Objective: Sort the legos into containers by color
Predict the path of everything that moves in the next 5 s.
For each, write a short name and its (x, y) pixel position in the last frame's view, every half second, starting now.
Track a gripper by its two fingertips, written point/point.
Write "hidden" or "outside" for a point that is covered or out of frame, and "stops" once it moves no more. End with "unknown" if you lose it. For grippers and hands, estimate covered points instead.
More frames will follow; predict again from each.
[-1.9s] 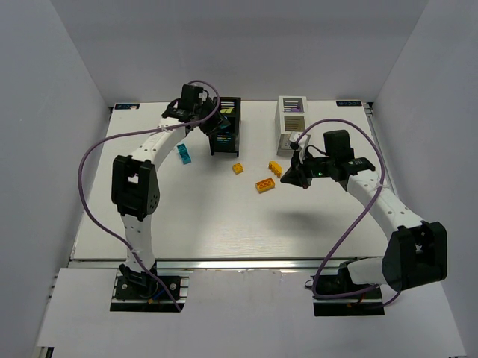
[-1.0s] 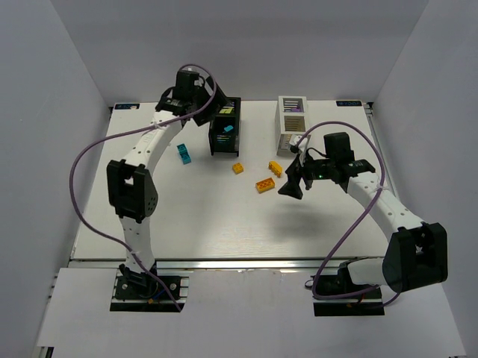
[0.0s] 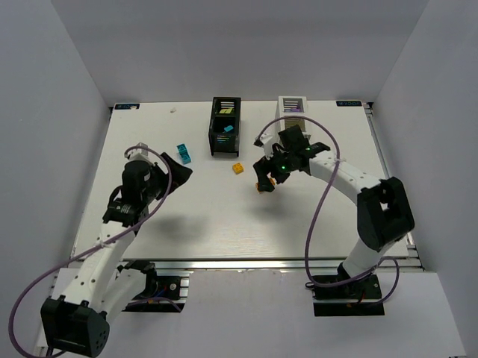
orange rectangular lego brick: (265, 185) (265, 185) (265, 185) (265, 185) (273, 163) (282, 140) (291, 117) (294, 128) (294, 133) (294, 139) (294, 139)
robot's left gripper: (173, 181)/(190, 170) (169, 194)/(185, 181) (170, 197)/(186, 184) (170, 198)/(186, 185) (170, 198)/(186, 185) (173, 201)/(189, 188) (174, 201)/(190, 188) (181, 197)/(191, 189) (170, 159)/(189, 151) (173, 149)/(189, 144) (174, 152)/(188, 148)
robot's right gripper: (259, 189)/(271, 177) (252, 193)/(264, 177) (272, 193)/(263, 176) (267, 190)/(259, 178) (262, 187)/(260, 179) (289, 120)/(294, 113) (289, 115)/(295, 111) (285, 120)/(300, 110) (289, 138)/(291, 131) (289, 168)/(292, 159) (288, 168)/(291, 159)

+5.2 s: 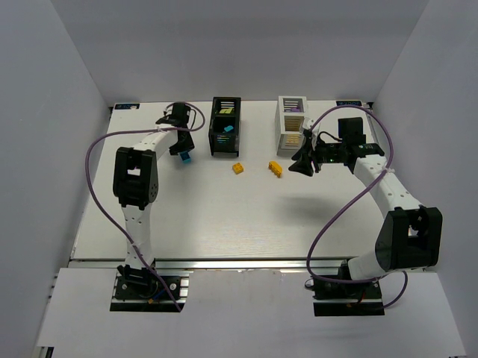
long teal lego piece: (184, 154) (189, 162) (204, 168) (216, 168) (220, 168) (222, 170) (223, 171) (237, 161) (260, 158) (270, 160) (273, 161)
teal square lego brick: hidden (191, 162) (200, 162) (210, 162) (214, 163) (216, 164) (217, 165) (211, 146) (215, 120) hidden (221, 138)
robot's left gripper: (176, 153)/(186, 150) (179, 158)/(187, 156) (206, 170)/(209, 167) (216, 166)/(217, 164) (219, 167)/(219, 165) (218, 168)/(220, 166) (218, 166)/(219, 164) (205, 150)/(206, 148) (213, 110)/(219, 107) (218, 125)/(226, 123) (216, 126)/(231, 122)
robot's right gripper: (288, 168)/(291, 158) (285, 172)/(288, 163) (243, 195)/(244, 192) (225, 182)/(222, 181) (217, 179)/(216, 178) (217, 182)/(216, 182) (218, 182)/(217, 182) (237, 169)/(237, 170) (257, 170)/(261, 164) (269, 169)/(273, 163) (269, 171)/(274, 165)

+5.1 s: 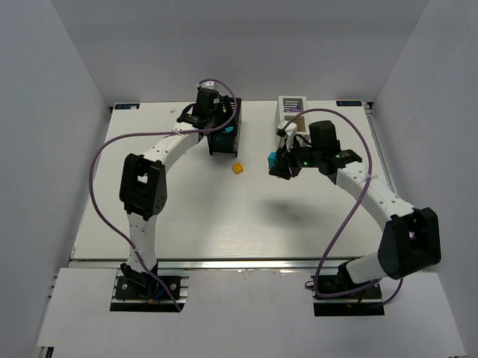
long teal lego piece: (273, 161) (251, 134) (229, 114) (222, 120) (221, 128) stops
orange curved lego piece: hidden (276, 169) (276, 169) (276, 169) (276, 169) (276, 169) (276, 169) (276, 169) (276, 169) (273, 160) (290, 132)
robot's left gripper: (216, 124)/(234, 120) (197, 119)/(219, 111) (167, 186)/(186, 175) (166, 199)/(182, 186) (175, 200)/(190, 187) (195, 193)/(198, 191) (187, 201)/(201, 191) (180, 204)/(195, 193) (180, 206)/(195, 195) (182, 202)/(196, 191) (183, 201)/(197, 190)
robot's right gripper: (269, 171)/(274, 165) (256, 146)/(260, 140) (225, 120)/(231, 115) (219, 119)/(226, 114) (214, 124)/(228, 111) (253, 127)/(256, 121) (272, 173)/(284, 157) (269, 168)/(280, 158) (274, 170)/(277, 167) (274, 158)/(277, 154) (293, 127)/(297, 124)

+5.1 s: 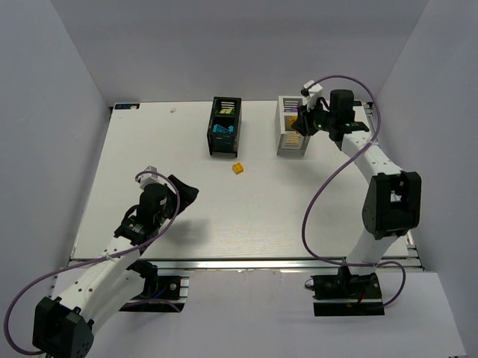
robot's left gripper: (183, 201)/(197, 190) (183, 201)/(197, 190) (190, 197)/(201, 189) (204, 189)/(218, 181) (219, 183)/(237, 175) (228, 175)/(246, 168) (229, 169)/(247, 163) (227, 171)/(243, 166) (232, 169)/(240, 166) (267, 158)/(275, 156) (293, 119)/(301, 118)
robot's right gripper: (292, 125)/(297, 122) (291, 118)/(296, 115) (286, 122)/(302, 111) (290, 143)/(300, 129) (290, 168)/(301, 151) (291, 170)/(303, 154) (292, 170)/(304, 154) (294, 169)/(307, 153) (294, 169)/(307, 154) (339, 128)/(339, 128) (333, 141)/(333, 141)

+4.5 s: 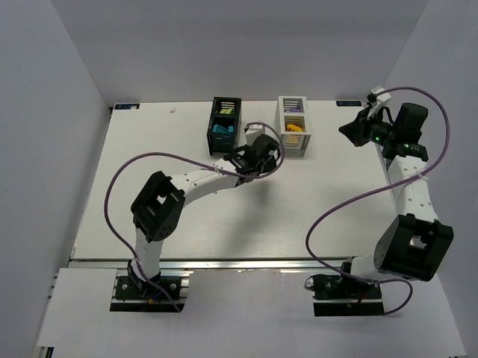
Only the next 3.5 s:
robot's left gripper: (264, 162)/(272, 161) (293, 118)/(302, 116) (291, 113)/(299, 112) (288, 118)/(296, 117) (283, 114)/(303, 110) (240, 126)/(265, 125) (211, 149)/(236, 147) (211, 153)/(235, 150)
robot's right gripper: (339, 128)/(339, 128) (333, 140)/(334, 140) (330, 147)/(331, 146) (328, 150)/(332, 148) (323, 156)/(337, 148) (327, 145)/(347, 137) (335, 138)/(358, 133) (334, 142)/(357, 137)

